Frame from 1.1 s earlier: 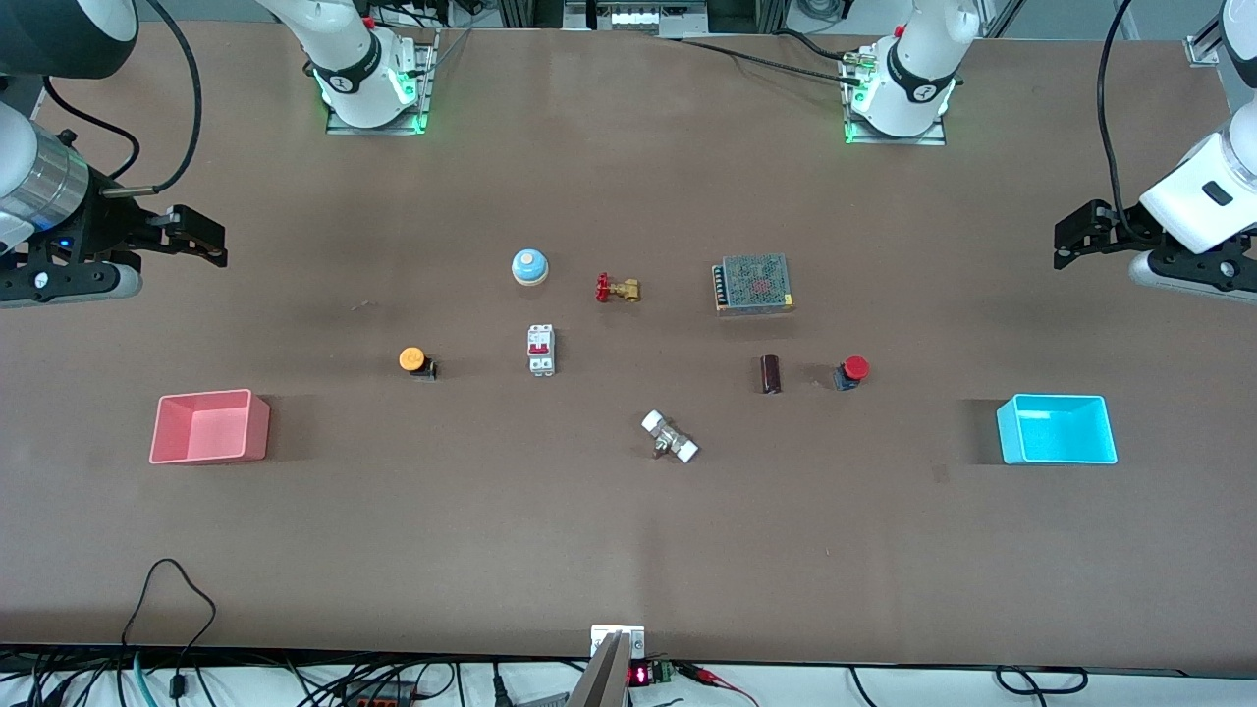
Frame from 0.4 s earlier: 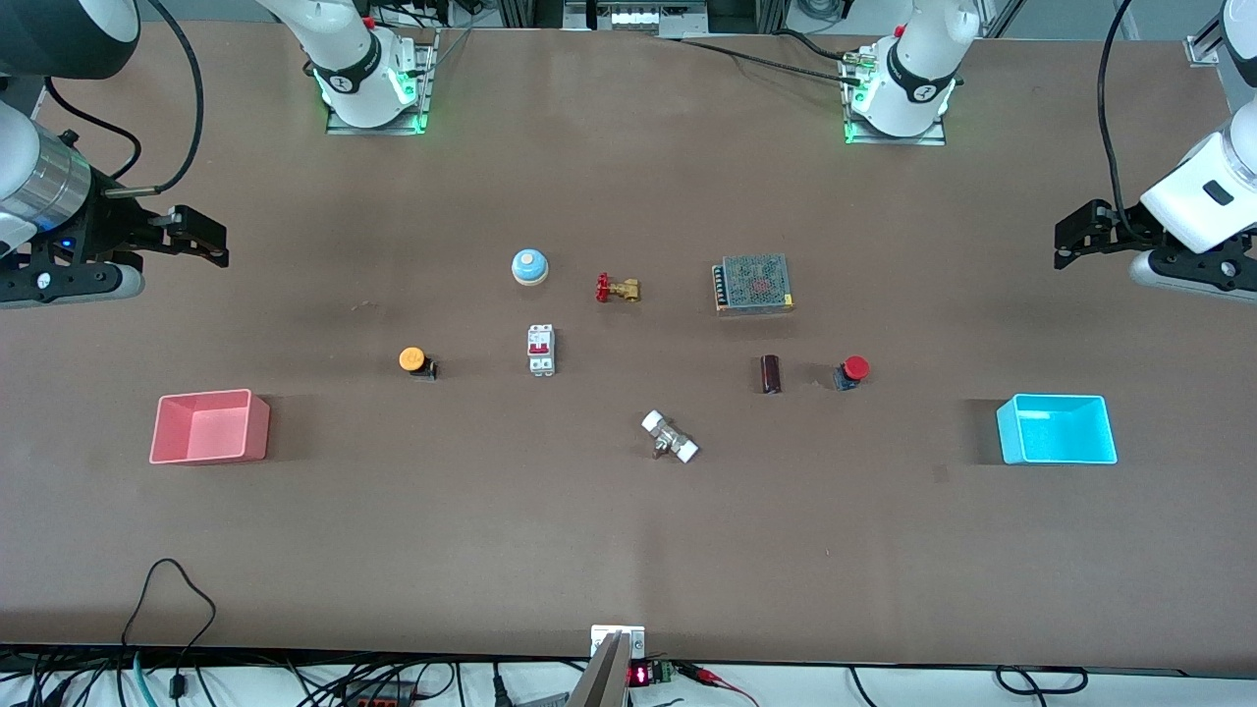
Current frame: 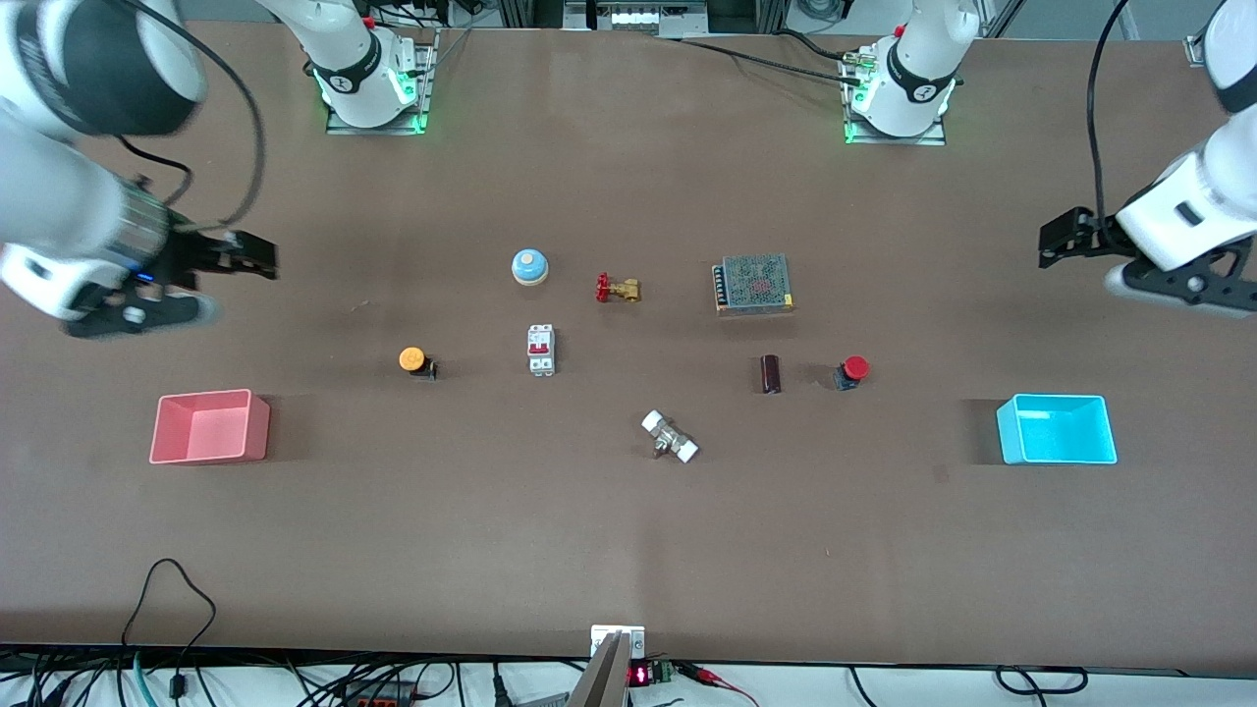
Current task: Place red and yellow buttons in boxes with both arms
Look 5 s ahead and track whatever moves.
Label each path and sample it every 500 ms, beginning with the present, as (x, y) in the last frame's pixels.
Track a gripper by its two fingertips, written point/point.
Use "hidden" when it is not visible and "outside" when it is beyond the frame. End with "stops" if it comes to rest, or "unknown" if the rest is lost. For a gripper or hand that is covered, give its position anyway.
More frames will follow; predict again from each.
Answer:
yellow push button: (416, 363) (416, 363) (416, 363) (416, 363) (416, 363) (416, 363) (397, 365) (292, 377) (206, 394) (191, 412) (190, 420)
red push button: (850, 373) (850, 373) (850, 373) hidden hidden hidden (929, 391) (1005, 403) (1069, 418) (1063, 425) (1059, 428)
robot's left gripper: (1045, 263)/(1122, 277) (987, 291)/(1056, 302) (877, 361)/(936, 362) (820, 375)/(873, 372) (816, 374)/(865, 370) (829, 375)/(855, 372) (858, 388)/(879, 385) (993, 405)/(1017, 404) (1065, 432)/(1088, 432) (1048, 437)/(1070, 437) (1041, 434)/(1062, 435)
robot's right gripper: (197, 283)/(270, 273) (300, 334)/(362, 328) (356, 347)/(410, 347) (380, 360)/(431, 361) (388, 363)/(438, 365) (399, 365)/(433, 366) (406, 370)/(426, 370) (271, 381)/(295, 376) (186, 411)/(210, 404) (176, 426)/(199, 421) (181, 423)/(203, 420)

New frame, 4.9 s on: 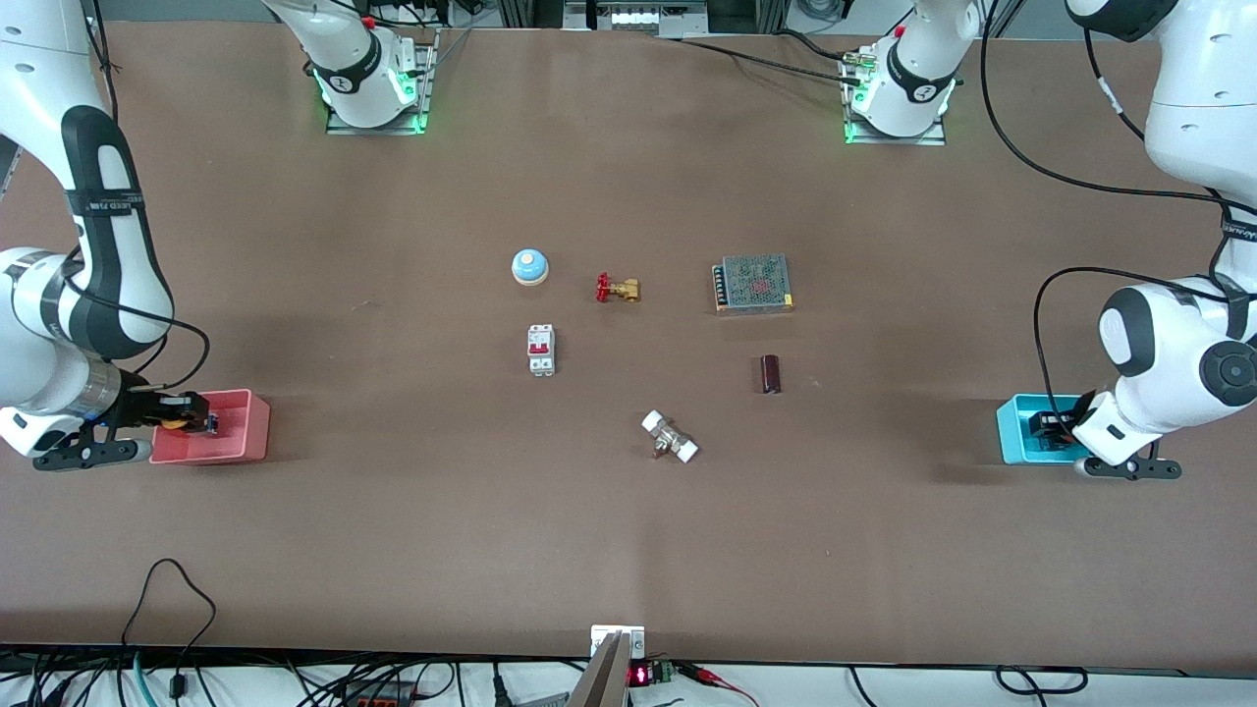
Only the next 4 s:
robot's left gripper: (1041, 434)/(1063, 435) (1032, 433)/(1079, 434) (1070, 390)/(1134, 394) (1069, 326)/(1146, 336) (1062, 326)/(1143, 330) (1052, 260)/(1135, 264) (1048, 274)/(1129, 277) stops
robot's right gripper: (179, 423)/(201, 420) (188, 422)/(209, 419) (190, 420)/(214, 417) (181, 420)/(221, 416) (146, 418)/(204, 412) (131, 387)/(199, 370) (149, 325)/(223, 306) (159, 299)/(236, 276) (159, 288)/(238, 275)

